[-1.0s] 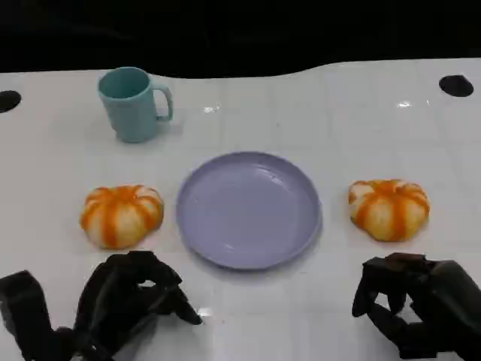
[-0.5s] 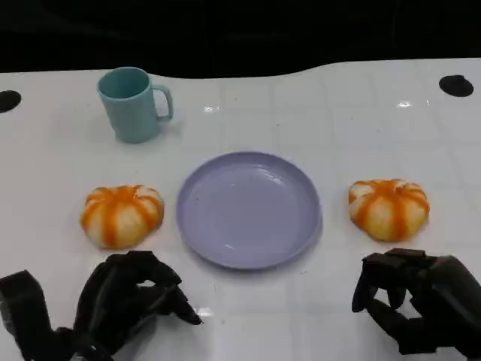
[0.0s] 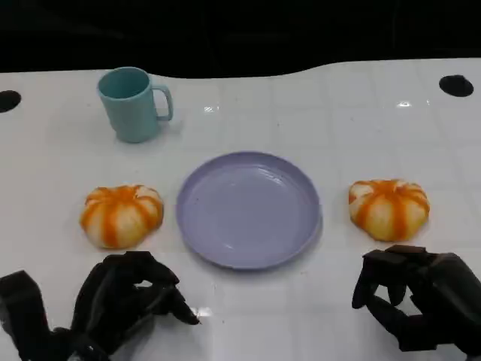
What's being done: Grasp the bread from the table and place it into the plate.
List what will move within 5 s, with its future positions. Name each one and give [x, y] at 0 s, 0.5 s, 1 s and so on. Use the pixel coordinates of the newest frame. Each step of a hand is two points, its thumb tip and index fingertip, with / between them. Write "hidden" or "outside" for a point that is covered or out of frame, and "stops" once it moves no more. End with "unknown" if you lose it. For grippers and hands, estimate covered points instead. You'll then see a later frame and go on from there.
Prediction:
orange striped bread roll: [389, 209] [389, 209] [389, 209] [389, 209] [389, 209] [388, 207] [386, 201] [387, 197] [388, 192] [337, 181] [287, 170]
right black robot hand: [368, 300]/[356, 305] [367, 287]/[343, 272] [380, 273]/[352, 213] [388, 269]/[357, 181] [387, 252]/[354, 171] [383, 242]/[351, 170] [380, 239]/[353, 178] [377, 232]/[357, 183] [374, 224]/[362, 187] [327, 216]/[315, 181] [280, 208]/[267, 174]

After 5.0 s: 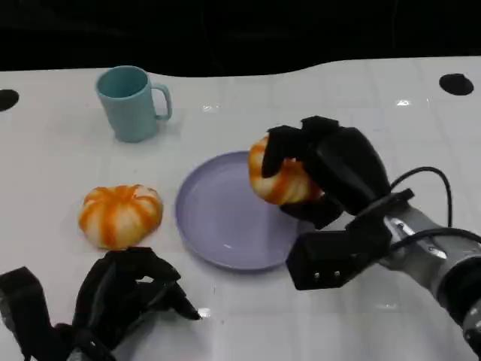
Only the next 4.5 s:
orange striped bread roll: [287, 170] [265, 193] [263, 198] [262, 208] stops
right black robot hand: [280, 208]/[267, 174] [264, 227]/[240, 190] [262, 222]/[232, 171] [253, 210]/[229, 141] [283, 233]/[255, 157] [331, 261]/[302, 220] [355, 291]/[341, 281] [371, 319]/[360, 318] [374, 317]/[363, 317] [377, 310]/[366, 310]

